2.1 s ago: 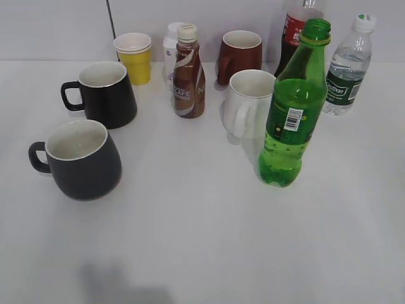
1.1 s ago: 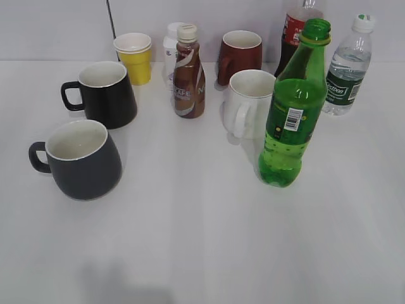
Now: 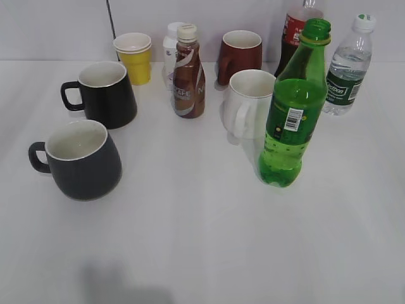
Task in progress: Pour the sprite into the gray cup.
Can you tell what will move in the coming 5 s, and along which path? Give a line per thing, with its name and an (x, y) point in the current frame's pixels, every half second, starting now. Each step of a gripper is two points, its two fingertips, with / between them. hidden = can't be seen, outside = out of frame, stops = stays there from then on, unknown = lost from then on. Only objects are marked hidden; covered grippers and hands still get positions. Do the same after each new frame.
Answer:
gray mug: (81, 160) (81, 160) (81, 160) (81, 160) (81, 160) (78, 149) (71, 127) (66, 127) (66, 128) (66, 128) (84, 143)
robot's left gripper: outside outside (1, 142)/(19, 147) (23, 153)/(43, 159) (48, 141)/(50, 142) (50, 131)/(53, 132) (37, 97)/(40, 98) stops
robot's right gripper: outside outside outside outside outside outside outside (337, 157)/(369, 155) (315, 173)/(346, 159) (268, 165)/(303, 152) (260, 153)/(285, 145)

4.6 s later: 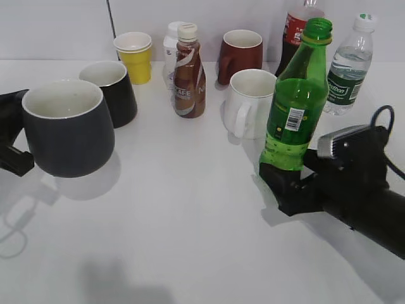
gray mug: (66, 128) (89, 147) (111, 166) (145, 171) (152, 159) (160, 122) (179, 136) (184, 148) (186, 157) stops
green Sprite bottle: (296, 109) (296, 101) (297, 93) (296, 53) (288, 43) (280, 42) (279, 58) (278, 65) (278, 67) (277, 62) (276, 60)
robot's left gripper: (33, 97)/(36, 99) (40, 100)/(43, 102) (89, 121)/(91, 123) (124, 122)/(126, 125) (126, 115)/(129, 117) (132, 81)/(135, 83) (149, 90)/(152, 93) (159, 106)/(162, 109) (158, 108)/(161, 111) stops
robot's right gripper: (262, 167)/(296, 154) (261, 152)/(285, 144) (276, 136)/(293, 121) (282, 103)/(299, 83) (295, 84)/(308, 59) (301, 68)/(309, 40) (303, 70)/(308, 41) (302, 63)/(304, 34) (301, 50)/(302, 21) (302, 45)/(302, 16) (302, 41)/(301, 12)

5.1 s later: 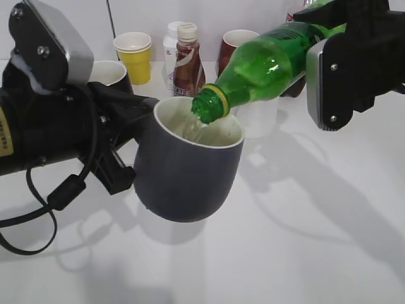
gray mug: (186, 158) (185, 159) (187, 157) (153, 114) (122, 99) (106, 130) (103, 148) (103, 152) (108, 158) (109, 160) (104, 165)
green Sprite bottle: (275, 60) (273, 58) (278, 44) (300, 33) (311, 51) (313, 59) (313, 57) (313, 56) (313, 56) (315, 55) (329, 60)
robot's left gripper: (158, 109)/(160, 112) (158, 110)/(160, 113) (158, 109)/(161, 112) (136, 88)/(139, 90) (95, 68)/(98, 70) (61, 123)/(64, 124) (67, 135)/(70, 136) (65, 141)/(69, 142) (69, 145)/(77, 148) (63, 150)/(77, 155) (45, 160)/(61, 166)
robot's right gripper: (302, 41)/(301, 11) (303, 39)/(303, 10) (307, 55)/(312, 26) (294, 55)/(315, 38) (281, 104)/(301, 93) (280, 101)/(300, 90) (280, 100)/(299, 90) (280, 100)/(299, 90) (280, 100)/(299, 90) (280, 100)/(300, 90) (293, 102)/(314, 95)

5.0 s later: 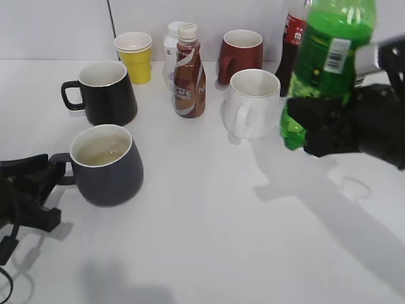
gray mug: (104, 165) (103, 163) (101, 165) (98, 165) stops
green Sprite bottle: (328, 58) (340, 88) (339, 87) (334, 95) (328, 103) (312, 120) (325, 120) (327, 120) stops
robot's left gripper: (46, 160)/(62, 165) (48, 156)/(63, 162) (45, 160)/(61, 166) (36, 157)/(54, 163) (27, 172)/(45, 179) (26, 171)/(44, 178) (27, 172)/(45, 178) (25, 142)/(43, 148) (29, 99)/(48, 104) outside outside
robot's right gripper: (289, 100)/(310, 92) (302, 131)/(323, 124) (299, 127)/(319, 122) (299, 127)/(319, 121) (293, 144)/(313, 138) (278, 161)/(297, 151) (281, 156)/(316, 142) (302, 110)/(343, 95) (314, 56)/(360, 36) outside outside

